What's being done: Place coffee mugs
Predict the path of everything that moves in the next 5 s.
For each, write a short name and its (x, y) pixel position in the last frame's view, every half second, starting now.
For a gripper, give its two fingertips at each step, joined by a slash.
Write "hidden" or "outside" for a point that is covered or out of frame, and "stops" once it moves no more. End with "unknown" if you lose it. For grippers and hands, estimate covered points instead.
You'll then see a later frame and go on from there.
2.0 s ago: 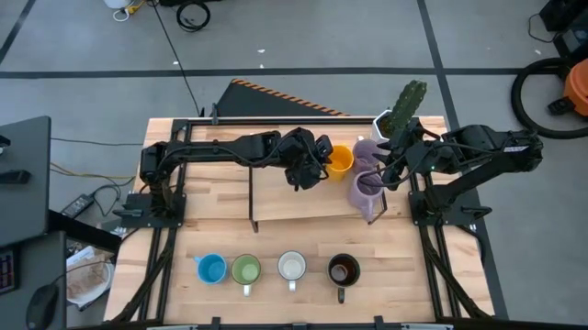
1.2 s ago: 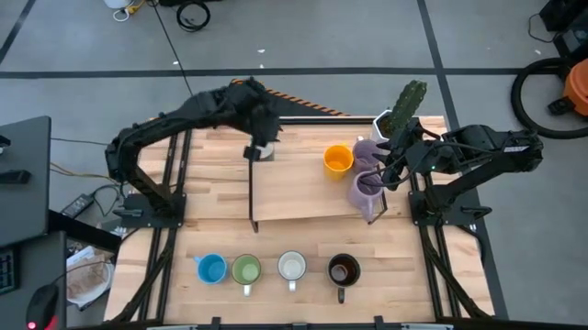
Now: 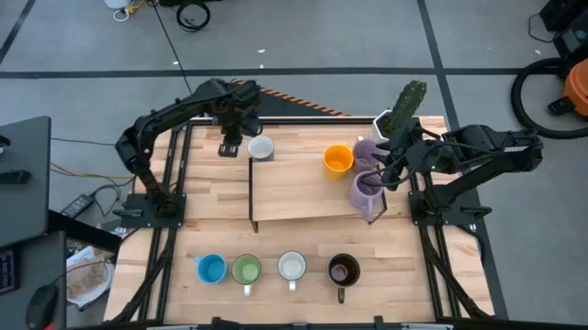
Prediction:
grey-blue mug with white interior: (262, 149) (262, 149) (262, 149) (262, 149) (262, 149) (262, 149) (264, 149) (272, 146) (281, 142) (289, 146) (293, 156)
robot's left gripper: (240, 144)/(239, 146) (239, 146)/(238, 148) (251, 149)/(245, 154) (253, 153)/(248, 158) (254, 151)/(249, 156) (253, 149)/(248, 155) (251, 153)/(250, 155) (250, 147)/(250, 148) (264, 139)/(263, 139) (276, 155)/(276, 155) (277, 161)/(276, 161)

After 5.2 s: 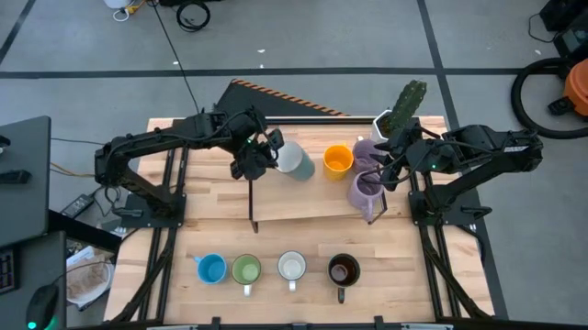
grey-blue mug with white interior: (294, 160) (295, 164) (301, 168) (302, 166) (304, 167) stops
robot's left gripper: (278, 165)/(277, 166) (279, 169)/(278, 170) (286, 172)/(285, 173) (287, 170)/(286, 170) (289, 169)/(286, 170) (293, 166)/(288, 169) (297, 163)/(292, 167) (297, 159)/(292, 164) (287, 153)/(283, 159) (270, 173)/(267, 181) (251, 223)/(248, 231)
robot's right gripper: (369, 155)/(374, 147) (368, 155)/(372, 147) (368, 155)/(372, 147) (368, 155)/(372, 147) (368, 155)/(372, 147) (368, 155)/(372, 147) (368, 155)/(372, 147) (368, 156)/(372, 147) (368, 157)/(372, 149) (351, 179)/(354, 170) (335, 208)/(336, 198)

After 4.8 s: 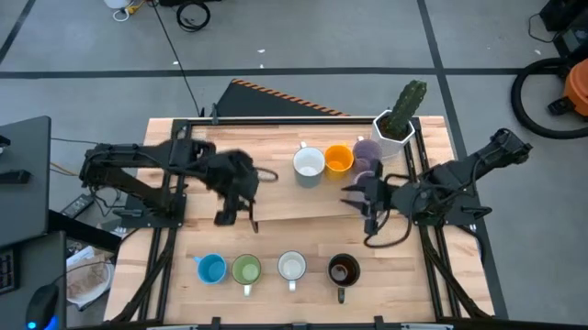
black mug: (344, 272) (344, 272) (344, 272) (344, 272) hidden (344, 272) (343, 268) (340, 263) (337, 258) (327, 237) (322, 219)
robot's left gripper: (255, 205)/(252, 213) (251, 220)/(249, 229) (259, 200)/(257, 209) (251, 193)/(250, 202) (250, 194)/(249, 202) (249, 194)/(248, 203) stops
robot's right gripper: (340, 199)/(341, 189) (329, 227)/(329, 217) (329, 252)/(328, 242) (329, 277)/(330, 267) (336, 286)/(340, 275) (335, 289)/(341, 278) (339, 283)/(343, 275) (340, 285)/(341, 282) (331, 277)/(332, 273) (320, 256)/(320, 252) (316, 240)/(316, 237)

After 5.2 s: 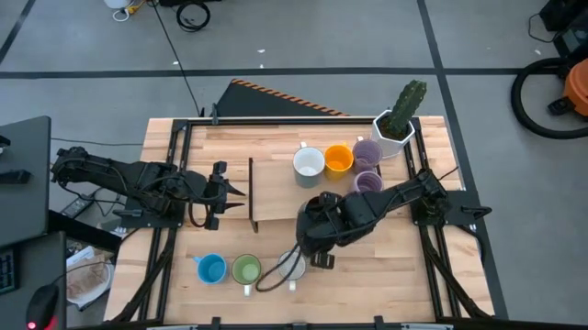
black mug: (322, 214) (328, 203) (333, 193) hidden hidden hidden hidden hidden hidden hidden hidden
robot's right gripper: (315, 234)/(315, 231) (316, 222)/(317, 219) (328, 213)/(329, 210) (328, 205)/(329, 202) (328, 203)/(329, 200) (325, 199)/(326, 196) (325, 199)/(326, 196) (327, 200)/(328, 198) (328, 204)/(329, 201) stops

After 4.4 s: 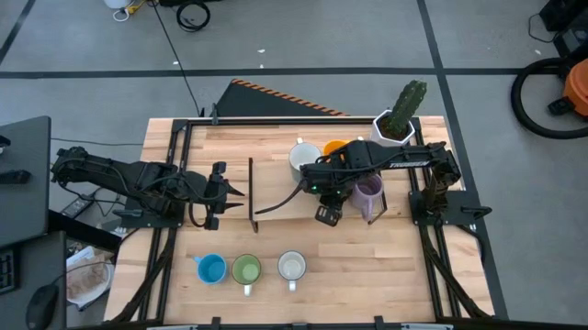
robot's left gripper: (245, 196)/(244, 204) (245, 196)/(244, 204) (258, 201)/(257, 209) (286, 211)/(286, 219) (296, 201)/(297, 209) (306, 196)/(307, 204) (309, 195)/(311, 203) (311, 193)/(313, 201) (310, 203)/(311, 211) (279, 258)/(276, 267) (283, 272)/(279, 282)
robot's right gripper: (328, 206)/(329, 202) (328, 209)/(331, 201) (333, 204)/(336, 195) (337, 216)/(341, 207) (344, 226)/(348, 219) (345, 228)/(349, 221) (346, 225)/(351, 218) (342, 228)/(347, 221) (346, 241)/(350, 234) (342, 250)/(346, 242) (343, 253)/(347, 245)

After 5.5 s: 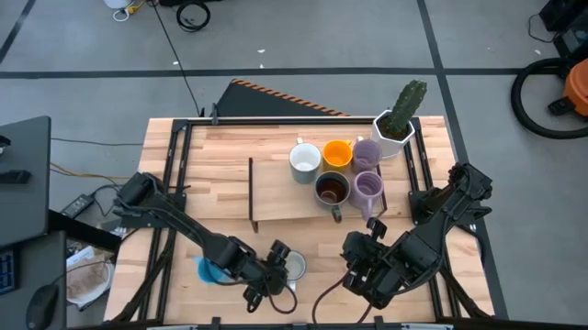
white mug with dark rim: (292, 267) (289, 266) (289, 261) (292, 232) (294, 208) (296, 197) (297, 193) stops
robot's left gripper: (288, 273)/(281, 285) (285, 276)/(284, 279) (283, 273)/(282, 274) (283, 245)/(282, 246) (287, 215)/(285, 217) (287, 207)/(286, 209) (290, 205)/(288, 207) (292, 204)/(290, 206) (296, 199)/(290, 205) (274, 213)/(269, 222) (243, 272)/(238, 281)

